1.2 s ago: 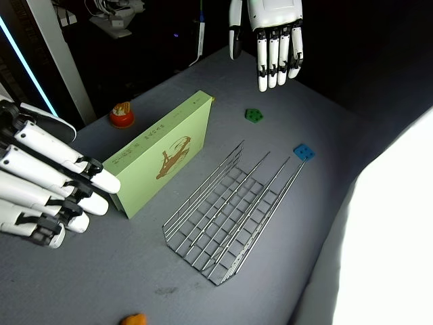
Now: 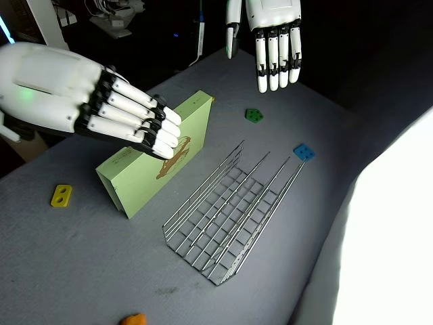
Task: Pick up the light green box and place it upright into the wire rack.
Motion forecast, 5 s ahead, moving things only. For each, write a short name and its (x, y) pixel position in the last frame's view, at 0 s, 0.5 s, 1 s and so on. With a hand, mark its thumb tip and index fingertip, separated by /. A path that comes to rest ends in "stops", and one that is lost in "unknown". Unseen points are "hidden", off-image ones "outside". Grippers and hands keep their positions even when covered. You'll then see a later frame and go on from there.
light green box: (157, 153) (157, 153) (157, 153) (157, 153) (152, 150) (146, 146) (149, 139) (170, 133) (189, 142) (199, 149) (209, 156)
left robot hand: (130, 93)/(179, 121) (141, 112)/(209, 129) (145, 110)/(208, 122) (145, 115)/(205, 126) (144, 121)/(190, 133) (144, 124)/(175, 136) (148, 115)/(179, 127) (165, 104)/(203, 115) (188, 112)/(229, 121) (200, 120)/(240, 130) (213, 129)/(252, 139)
right robot hand: (230, 58)/(262, 92) (226, 57)/(269, 91) (219, 57)/(260, 93) (217, 58)/(257, 94) (214, 57)/(253, 94) (212, 57)/(250, 94) (212, 57)/(249, 94) (211, 56)/(248, 95) (212, 57)/(249, 94) stops

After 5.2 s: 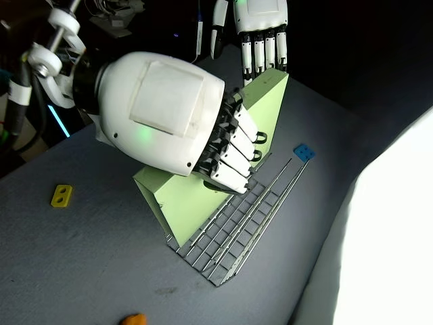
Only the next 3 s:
light green box: (212, 158) (216, 161) (220, 176) (218, 183) (217, 185) (224, 187) (225, 187)
left robot hand: (218, 132)/(256, 142) (220, 135)/(256, 147) (217, 160)/(257, 176) (215, 167)/(254, 182) (214, 167)/(255, 182) (215, 166)/(266, 187) (217, 152)/(273, 174)

